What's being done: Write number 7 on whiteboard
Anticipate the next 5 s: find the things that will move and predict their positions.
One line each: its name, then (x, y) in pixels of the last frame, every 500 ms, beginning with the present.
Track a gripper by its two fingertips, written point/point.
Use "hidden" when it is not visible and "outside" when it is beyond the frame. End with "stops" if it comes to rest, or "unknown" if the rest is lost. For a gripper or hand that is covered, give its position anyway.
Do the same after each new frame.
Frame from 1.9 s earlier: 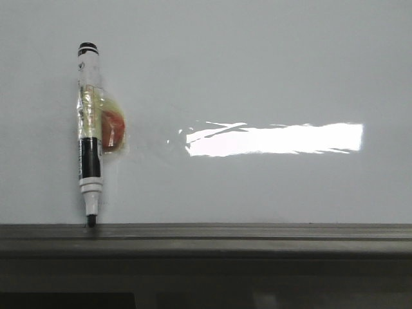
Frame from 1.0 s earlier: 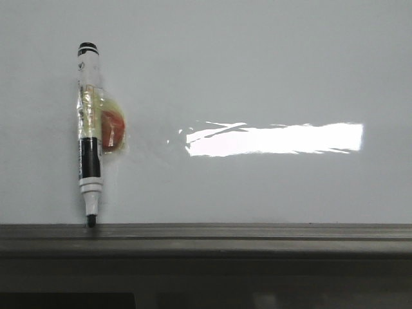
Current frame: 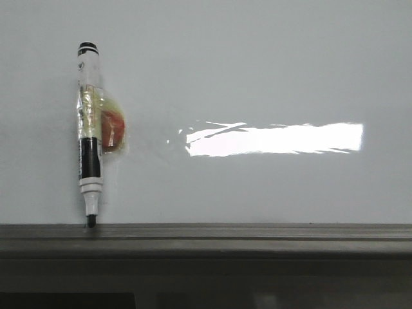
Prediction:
black whiteboard marker with taped red magnet: (93, 130) (93, 130) (93, 130) (93, 130) (93, 130) (93, 130) (93, 130) (94, 130) (108, 119) (129, 94) (151, 97)
left gripper: outside outside outside outside outside (51, 77)/(14, 98) (102, 150)/(82, 149) (118, 144)/(98, 144) (119, 144)/(101, 138) (124, 137)/(108, 119) (132, 154)/(117, 126)
right gripper: outside outside outside outside outside outside outside outside outside (270, 6)/(318, 23) (183, 23)/(251, 37)

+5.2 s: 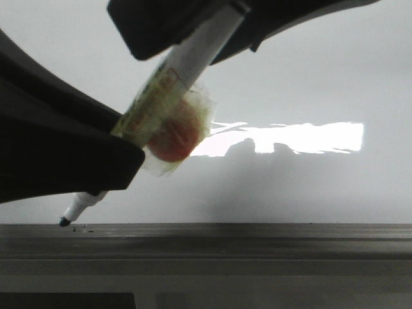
black whiteboard marker with taped red magnet: (158, 108) (155, 67) (151, 26) (164, 18) (201, 58) (198, 72) (138, 55) (127, 52) (87, 61) (48, 86) (53, 86)
left gripper: (135, 169)/(120, 138) outside outside outside outside (40, 41)/(25, 35) (119, 113)/(90, 86) (99, 133)/(84, 116) (74, 125)/(61, 120) (46, 129)/(32, 137) (53, 126)/(35, 136)
right gripper: (125, 35)/(206, 46) outside outside outside outside (206, 17)/(235, 27) (145, 0)/(179, 8) (146, 0)/(178, 5) (154, 0)/(186, 11) stops

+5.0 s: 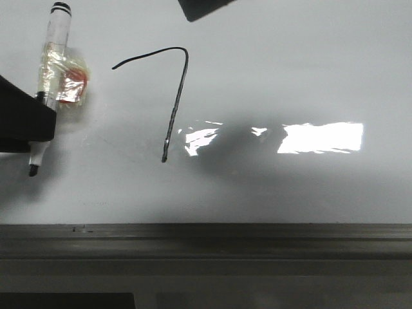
black whiteboard marker with taped red magnet: (53, 86) (53, 138) stops
left gripper: (53, 126)/(35, 136) (54, 89)/(16, 120) (35, 49)/(1, 88) outside outside outside outside outside outside outside outside

